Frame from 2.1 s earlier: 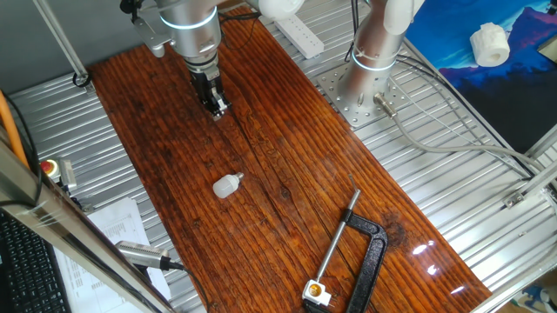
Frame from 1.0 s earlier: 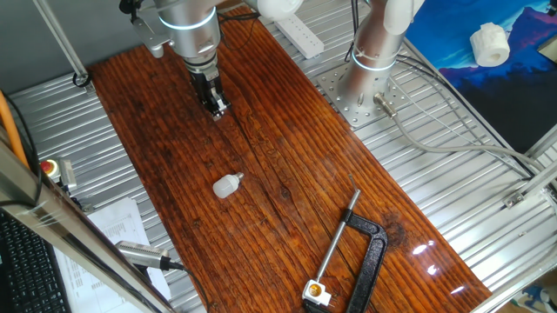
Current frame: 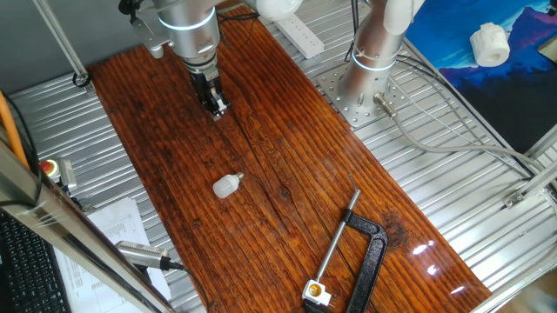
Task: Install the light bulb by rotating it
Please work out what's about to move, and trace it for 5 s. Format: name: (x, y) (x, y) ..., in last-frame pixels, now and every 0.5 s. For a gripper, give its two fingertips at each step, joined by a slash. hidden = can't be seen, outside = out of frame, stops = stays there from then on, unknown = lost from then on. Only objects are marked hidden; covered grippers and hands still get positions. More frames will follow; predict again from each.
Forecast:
gripper: (217, 119)/(217, 119) (217, 119)/(217, 119) (217, 119)/(217, 119) (217, 119)/(217, 119) (217, 119)/(217, 119) (217, 119)/(217, 119) (217, 124)/(217, 124) (208, 140)/(208, 140) (206, 159)/(206, 159) (209, 169)/(209, 169) (208, 168)/(208, 168)

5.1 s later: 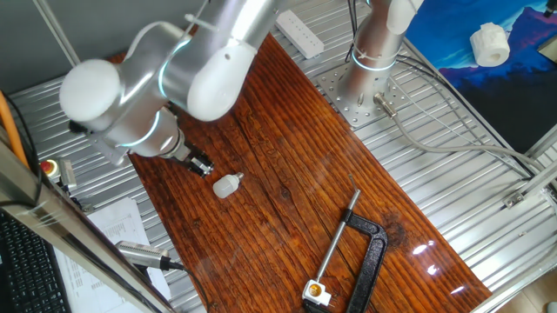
gripper: (208, 169)/(207, 168) (217, 179)/(212, 175) (227, 190)/(216, 181) (228, 195)/(212, 181) (233, 191)/(216, 178) (234, 192)/(217, 179) (234, 192)/(217, 179) (233, 193)/(216, 180) (229, 196)/(212, 183) stops

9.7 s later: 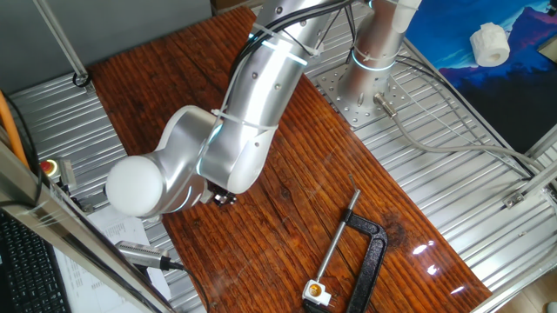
gripper: (229, 194)/(212, 181) (228, 195)/(212, 182) (229, 194)/(212, 182) (229, 194)/(212, 182) (228, 197)/(212, 184) (229, 195)/(213, 183) (229, 197)/(212, 184) (227, 195)/(215, 186) (226, 194)/(214, 184) (224, 186)/(211, 177) (220, 187)/(205, 179)

